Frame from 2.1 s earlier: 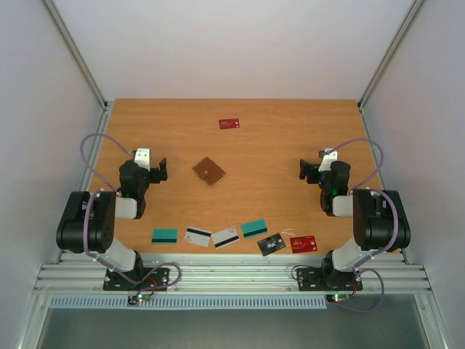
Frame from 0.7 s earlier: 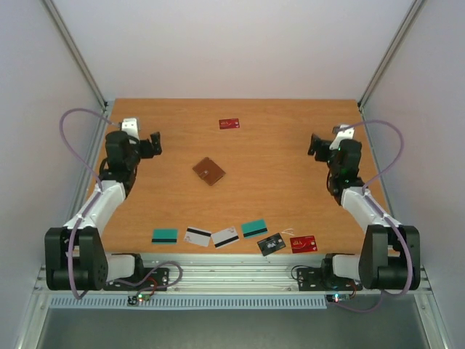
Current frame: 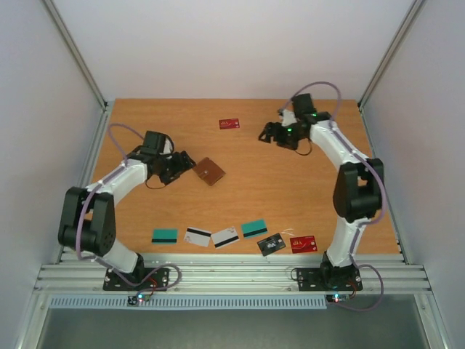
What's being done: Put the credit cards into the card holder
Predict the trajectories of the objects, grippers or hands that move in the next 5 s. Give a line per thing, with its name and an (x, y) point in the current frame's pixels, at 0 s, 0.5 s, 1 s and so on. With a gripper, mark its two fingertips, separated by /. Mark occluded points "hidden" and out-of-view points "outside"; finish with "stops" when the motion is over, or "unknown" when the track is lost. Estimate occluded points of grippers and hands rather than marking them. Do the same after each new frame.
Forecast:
brown leather card holder: (209, 171) (209, 171) (210, 171) (214, 171) (214, 173) (215, 164) (215, 148) (218, 138) (222, 139) (227, 141) (235, 147)
robot's left gripper: (181, 175)/(196, 165) (193, 180)/(202, 173) (201, 172)/(205, 169) (207, 169)/(207, 168) (204, 172)/(210, 167) (202, 172)/(212, 163) (210, 155)/(214, 149) (214, 142)/(214, 141) (218, 145)/(218, 144) (221, 146)/(221, 145) (217, 158)/(219, 150)
robot's right gripper: (260, 142)/(276, 139) (229, 160)/(241, 156) (220, 171)/(230, 168) (221, 173)/(225, 172) (222, 175)/(223, 174) (223, 166)/(224, 166) (222, 149)/(223, 149) (220, 146)/(230, 147) (222, 142)/(228, 143) (230, 144)/(231, 144) (242, 149)/(244, 149)

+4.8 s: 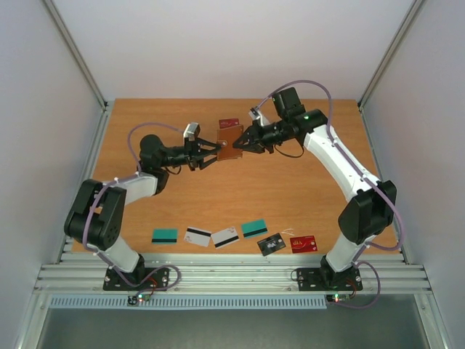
brown leather card holder: (230, 142) (243, 154) (239, 151) (237, 155) (236, 156) (235, 156) (238, 154) (239, 153) (236, 152) (234, 147) (232, 142)
robot's left gripper: (221, 155)/(220, 149) (214, 153)/(221, 150) (223, 165)/(233, 165) (225, 159)/(235, 160) (224, 156)/(232, 157) (214, 154)/(221, 156) (197, 164)/(212, 164) (211, 160)/(224, 160) (216, 157)/(226, 155) (214, 153)/(221, 152) (215, 150)/(223, 148)
robot's right gripper: (234, 146)/(235, 146) (247, 157)/(248, 157) (242, 154)/(244, 154) (238, 158)/(240, 158) (237, 158)/(238, 158) (237, 160)/(239, 160) (243, 160)/(245, 159) (242, 156)/(244, 156) (239, 156)/(241, 155) (238, 154)/(239, 153) (236, 147)/(237, 147)

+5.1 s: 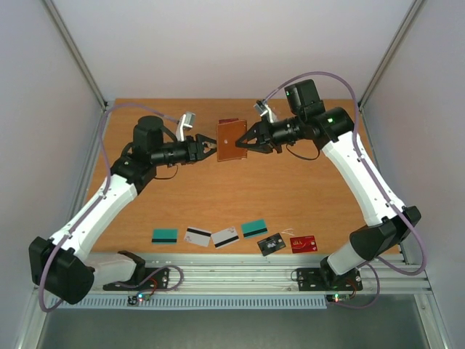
brown leather card holder: (232, 140) (232, 141) (233, 142) (233, 151) (233, 159) (241, 170) (252, 183) (253, 182) (252, 182) (247, 186) (247, 188)
robot's left gripper: (217, 149)/(223, 146) (223, 143)/(224, 141) (226, 144)/(226, 144) (222, 157)/(222, 157) (223, 156)/(223, 156) (232, 161)/(232, 161) (249, 176)/(249, 176) (248, 176)/(248, 176) (242, 174)/(242, 174) (230, 183)/(230, 183) (211, 179)/(218, 179)
robot's right gripper: (236, 146)/(237, 146) (239, 143)/(239, 143) (239, 143)/(247, 143) (243, 156)/(258, 156) (237, 166)/(249, 163) (254, 172)/(265, 171) (253, 181)/(260, 181) (250, 183)/(256, 185) (253, 178)/(257, 179) (245, 177)/(249, 178) (245, 182)/(249, 183)

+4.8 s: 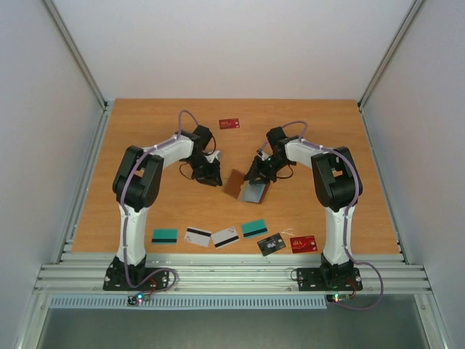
robot's left gripper: (218, 185)/(222, 185) (233, 175)/(240, 178) (239, 190)/(245, 192) (237, 193)/(245, 195) (238, 194)/(247, 196) (238, 192)/(249, 194) (239, 175)/(251, 177) (234, 185)/(245, 191) (241, 188)/(242, 189) stops
robot's right gripper: (245, 181)/(249, 182) (245, 182)/(249, 183) (246, 180)/(252, 181) (252, 194)/(260, 196) (249, 191)/(256, 194) (251, 195)/(258, 199) (248, 193)/(255, 198) (247, 192)/(254, 198) (249, 187)/(255, 193) (254, 197)/(261, 202) (253, 194)/(259, 200)

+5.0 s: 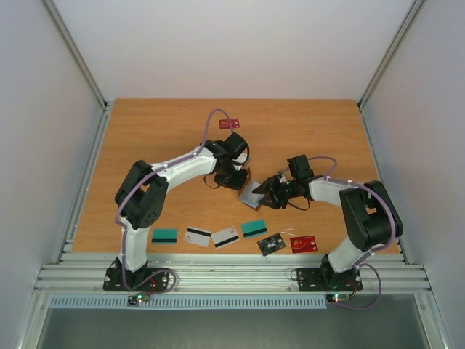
brown leather card holder: (251, 191) (252, 191) (253, 192) (255, 193) (256, 193) (254, 190) (251, 187) (247, 185) (247, 187) (246, 186) (243, 183)
robot's left gripper: (241, 189)/(242, 189) (242, 189)/(242, 189) (243, 189)/(243, 189) (246, 191)/(246, 191) (244, 193)/(245, 193) (245, 194)/(247, 194) (230, 198)/(238, 194) (229, 184)/(238, 183) (244, 186)/(253, 188) stops
robot's right gripper: (252, 194)/(259, 200) (252, 195)/(259, 201) (252, 197)/(258, 203) (251, 196)/(258, 201) (250, 188)/(256, 193) (245, 180)/(252, 186) (240, 177)/(247, 183) (238, 175)/(245, 180) (237, 173)/(245, 179) (246, 170)/(256, 176) (249, 192)/(257, 197)

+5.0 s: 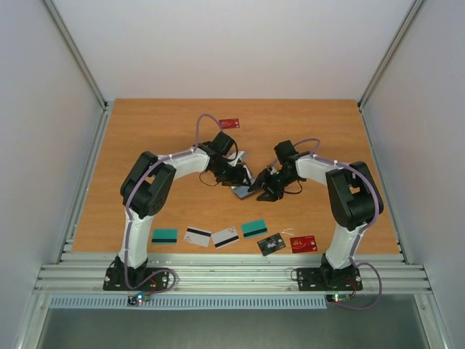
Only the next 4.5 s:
brown leather card holder: (243, 183) (237, 189) (218, 187) (220, 187) (222, 187) (225, 187) stops
robot's left gripper: (242, 186)/(251, 186) (236, 191)/(244, 189) (218, 194)/(226, 188) (220, 185)/(229, 179) (228, 189)/(237, 186) (253, 211)/(262, 213) (263, 233)/(273, 235) (266, 238)/(275, 239) (263, 240)/(272, 241) (264, 243)/(273, 244)
robot's right gripper: (249, 192)/(257, 197) (251, 190)/(254, 191) (245, 179)/(248, 180) (251, 174)/(257, 174) (268, 208)/(278, 211) (273, 231)/(286, 239) (273, 242)/(286, 252) (269, 248)/(281, 256) stops

